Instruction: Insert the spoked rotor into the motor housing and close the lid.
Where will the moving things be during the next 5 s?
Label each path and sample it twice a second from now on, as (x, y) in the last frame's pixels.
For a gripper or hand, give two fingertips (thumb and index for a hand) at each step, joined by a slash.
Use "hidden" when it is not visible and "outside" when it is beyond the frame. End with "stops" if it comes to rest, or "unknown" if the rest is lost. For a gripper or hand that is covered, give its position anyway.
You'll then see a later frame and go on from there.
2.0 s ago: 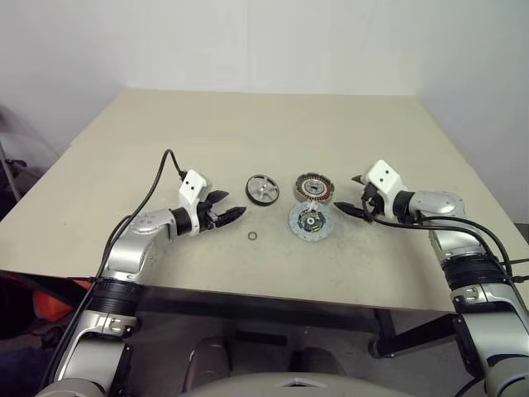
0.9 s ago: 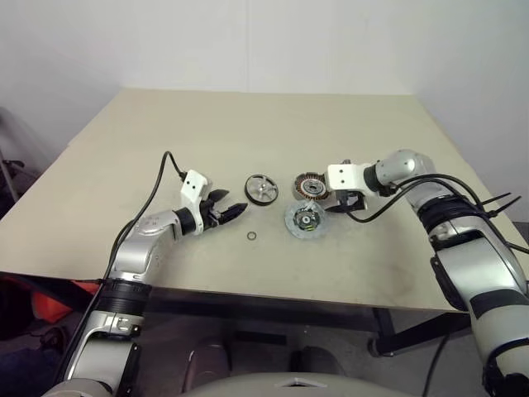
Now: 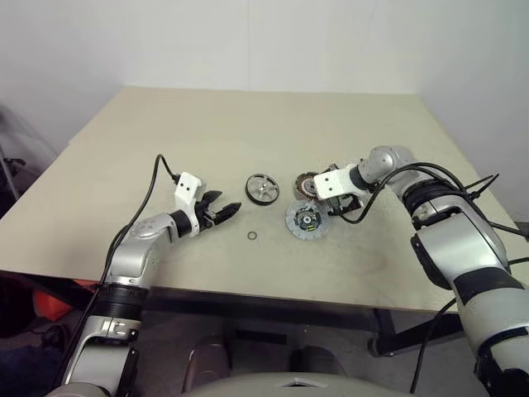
motor housing with copper windings: (313, 189) (313, 189) (322, 191) (327, 202) (314, 203) (312, 211) (315, 213) hidden (317, 212) stops
round grey motor lid: (307, 220) (306, 219) (311, 218) (318, 227) (297, 226) (286, 235) stops
left gripper: (241, 203)/(222, 192) (241, 203)/(222, 192) (242, 203)/(223, 192) (244, 206)/(224, 194) (243, 209)/(223, 198) (241, 208)/(222, 198) (241, 208)/(221, 198) (223, 208)/(206, 194) (223, 213)/(205, 198) stops
right gripper: (323, 210)/(318, 189) (319, 203)/(317, 191) (323, 206)/(319, 190) (335, 220)/(332, 199) (316, 222)/(318, 203) (309, 237)/(309, 208) (286, 202)/(285, 169) (247, 224)/(259, 196) (242, 242)/(255, 214) (240, 247)/(250, 226) (242, 242)/(247, 231)

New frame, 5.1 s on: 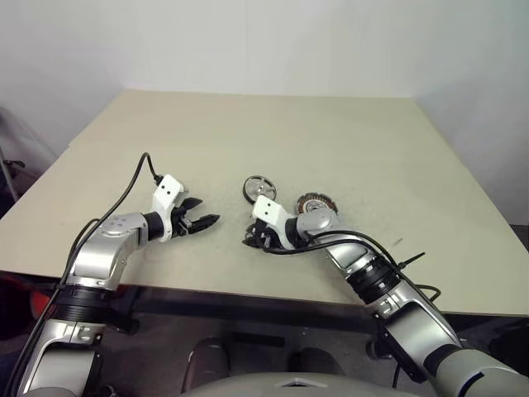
small dark ring washer: (249, 237) hidden hidden hidden hidden (316, 209) (317, 209) (317, 209) (318, 209) (320, 210) (322, 211)
left gripper: (220, 215)/(203, 200) (222, 214)/(204, 198) (231, 213)/(214, 197) (238, 211)/(221, 195) (239, 211)/(222, 195) (238, 211)/(222, 195) (236, 211)/(220, 196) (239, 208)/(221, 194) (249, 198)/(233, 191) (261, 185)/(251, 187) (264, 182)/(257, 184)
right gripper: (242, 241)/(246, 232) (245, 238)/(248, 232) (283, 207)/(286, 201) (313, 206)/(316, 201) (311, 211)/(313, 206) (310, 210)/(313, 205) (311, 208)/(314, 203) (306, 196)/(308, 191) (298, 179)/(301, 176) stops

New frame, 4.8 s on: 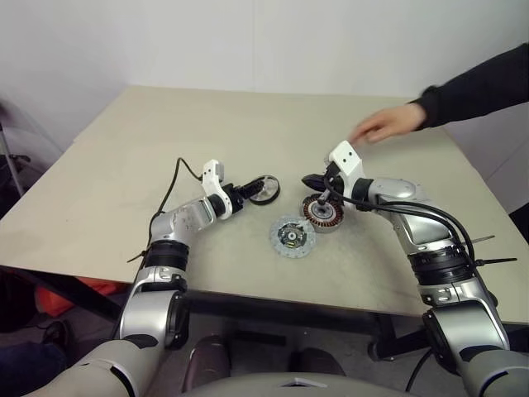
spoked metal rotor: (264, 190) (264, 190) hidden (383, 229) (389, 232) (389, 232) (389, 231) (387, 231) (382, 230) (377, 229) (355, 218)
left gripper: (264, 182)/(257, 184) (264, 183)/(257, 184) (266, 185)/(257, 186) (265, 185)/(256, 186) (264, 184)/(247, 185) (257, 188)/(238, 187) (257, 195)/(239, 193) (254, 200)/(236, 197) (257, 204)/(240, 199) (259, 207)/(243, 201) (264, 211)/(249, 203)
right gripper: (302, 180)/(304, 177) (302, 182)/(304, 179) (302, 179)/(304, 175) (299, 179)/(302, 176) (331, 196)/(335, 193) (421, 214)/(427, 209) (425, 239)/(431, 240) (426, 234)/(431, 240) (412, 233)/(417, 239) (397, 233)/(402, 239) (369, 222)/(374, 228)
human hand: (366, 140)/(348, 141) (273, 179)/(280, 189) (355, 175)/(364, 180) (377, 195)/(384, 202) outside outside outside outside outside outside outside

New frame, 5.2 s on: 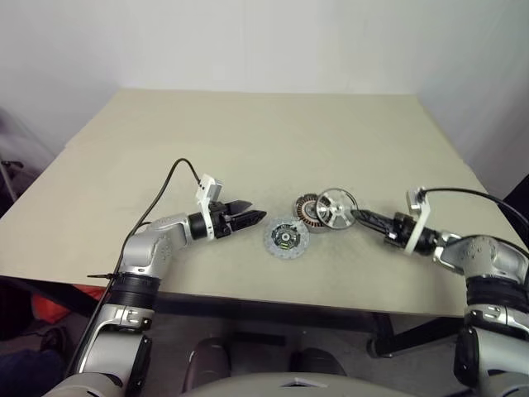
motor housing with copper windings: (314, 213) (328, 217) (326, 215) (327, 215) (328, 216) (326, 215) stops
round grey motor lid: (286, 238) (296, 239) (296, 239) (303, 243) (311, 248) stops
spoked metal rotor: (336, 208) (315, 195) (325, 207) (326, 209) (328, 212) stops
small dark ring washer: (315, 211) (328, 214) hidden hidden hidden hidden hidden hidden hidden hidden hidden
left gripper: (267, 213)/(253, 203) (264, 216)/(249, 208) (265, 218)/(250, 208) (265, 218)/(249, 208) (264, 217)/(248, 208) (264, 216)/(248, 206) (263, 215)/(246, 205) (260, 214)/(244, 205) (258, 212)/(241, 203) stops
right gripper: (350, 212)/(355, 218) (329, 195)/(332, 201) (336, 205)/(341, 210) (340, 198)/(345, 203) (344, 189)/(349, 194) (327, 203)/(334, 200) (320, 203)/(329, 197) (319, 197)/(330, 189) (313, 194)/(323, 183) (324, 201)/(333, 182) (328, 222)/(337, 201)

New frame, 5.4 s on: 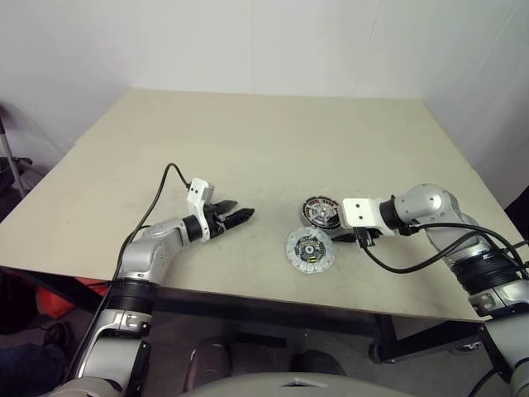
motor housing with copper windings: (322, 215) (322, 213) (323, 210) (324, 207) (331, 194) (314, 190) (306, 197) (297, 204) (290, 209) (293, 210) (296, 211)
round grey motor lid: (310, 250) (310, 249) (309, 247) (309, 244) (321, 235) (331, 232) (329, 232) (328, 233) (327, 233) (329, 234) (331, 237)
spoked metal rotor: (322, 213) (323, 211) (324, 209) (325, 205) (331, 193) (314, 189) (306, 195) (297, 201) (290, 206) (293, 207) (296, 208)
left gripper: (255, 209)/(238, 202) (254, 209)/(238, 202) (253, 209)/(237, 202) (253, 208)/(236, 202) (255, 208)/(238, 202) (256, 209)/(240, 203) (255, 213)/(238, 208) (254, 218)/(236, 213) (254, 221)/(234, 216) (253, 215)/(234, 210) (253, 212)/(235, 208)
right gripper: (331, 239)/(340, 215) (328, 230)/(336, 210) (328, 228)/(335, 209) (326, 224)/(334, 206) (339, 213)/(344, 196) (325, 210)/(328, 192) (320, 213)/(316, 198) (315, 216)/(303, 205) (308, 217)/(288, 200) (300, 221)/(285, 209) (296, 229)/(288, 214)

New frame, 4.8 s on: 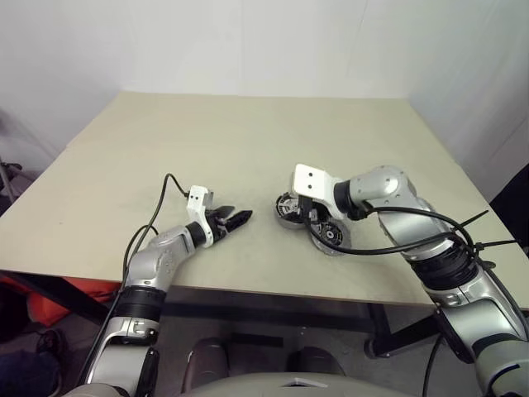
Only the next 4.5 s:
round grey motor lid: (331, 235) (332, 238) hidden hidden (341, 213) hidden (329, 214) (331, 214) stops
right gripper: (294, 223)/(283, 214) (295, 233)/(293, 215) (295, 229)/(296, 212) (300, 223)/(301, 206) (301, 226)/(303, 209) (295, 229)/(295, 210) (287, 211)/(286, 194) (311, 215)/(315, 212) (336, 220)/(343, 230) (328, 208)/(336, 223)

